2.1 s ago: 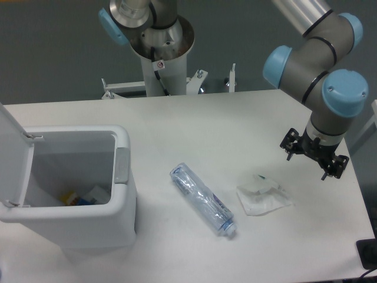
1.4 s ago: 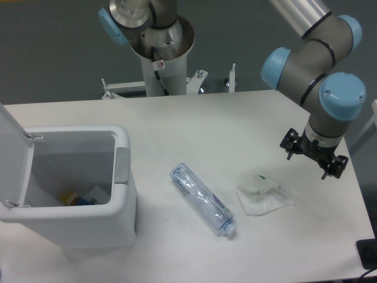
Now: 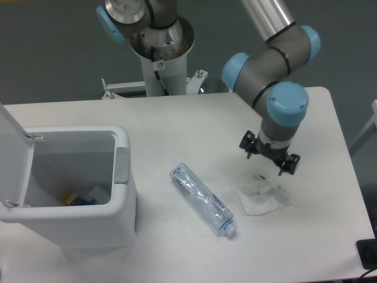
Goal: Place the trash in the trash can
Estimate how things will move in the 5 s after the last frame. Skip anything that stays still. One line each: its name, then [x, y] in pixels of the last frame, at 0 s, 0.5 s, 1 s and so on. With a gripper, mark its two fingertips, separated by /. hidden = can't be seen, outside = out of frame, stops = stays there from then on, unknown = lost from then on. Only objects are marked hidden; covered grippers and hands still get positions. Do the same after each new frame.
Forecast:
crumpled white plastic wrapper: [263, 196] [263, 196] [264, 192] [267, 191] [270, 191] [276, 193] [276, 201] [219, 205] [137, 193] [89, 187] [92, 193]
gripper: [279, 172]/[250, 157] [267, 194]/[240, 177] [251, 185]/[242, 178] [253, 179]/[253, 179] [253, 179]/[253, 179] [259, 183]/[259, 183] [266, 197]/[266, 197] [194, 206]/[194, 206] [122, 186]/[122, 186] [44, 164]/[39, 160] [52, 167]/[17, 136]

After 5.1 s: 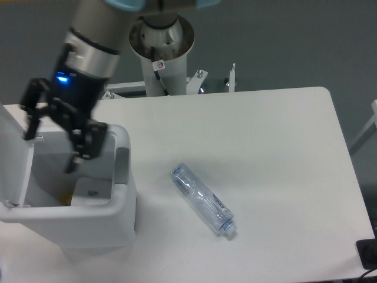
clear plastic bottle: [203, 199] [203, 199] [203, 199] [203, 199] [203, 199] [203, 199] [203, 199] [203, 199] [203, 199] [206, 196] [209, 193]
gripper: [60, 169]/[23, 138] [206, 193]/[161, 175] [243, 202]/[205, 193] [229, 188]/[194, 181] [234, 170]/[202, 167] [249, 176]/[218, 179] [256, 186]/[227, 194] [238, 198]/[209, 208] [234, 207]/[206, 220] [231, 207]/[208, 217] [225, 210]/[213, 215]

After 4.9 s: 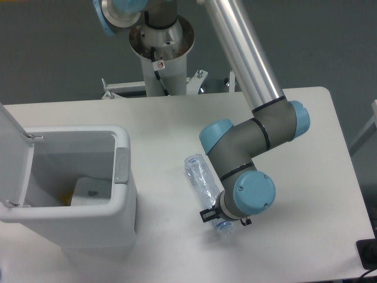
clear plastic bottle: [209, 193] [210, 193] [208, 199] [189, 195] [137, 169] [85, 156] [65, 166] [66, 174] [67, 182] [70, 184] [72, 185]
gripper: [225, 210]/[213, 215] [227, 208]/[214, 213] [232, 218]/[217, 222] [220, 212]/[202, 212] [164, 162]/[141, 150] [89, 160]/[66, 145] [79, 182]/[54, 168] [80, 189]/[56, 175] [82, 193]/[57, 179] [100, 197]/[52, 170] [118, 196]/[68, 168]

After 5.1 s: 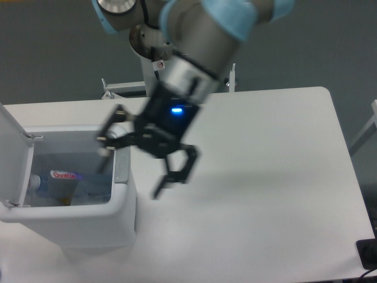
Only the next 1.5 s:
clear plastic bottle: [73, 186] [86, 198] stops
gripper: [151, 197]/[103, 173] [246, 195]/[206, 181] [267, 190]/[230, 177] [291, 196]/[254, 186]

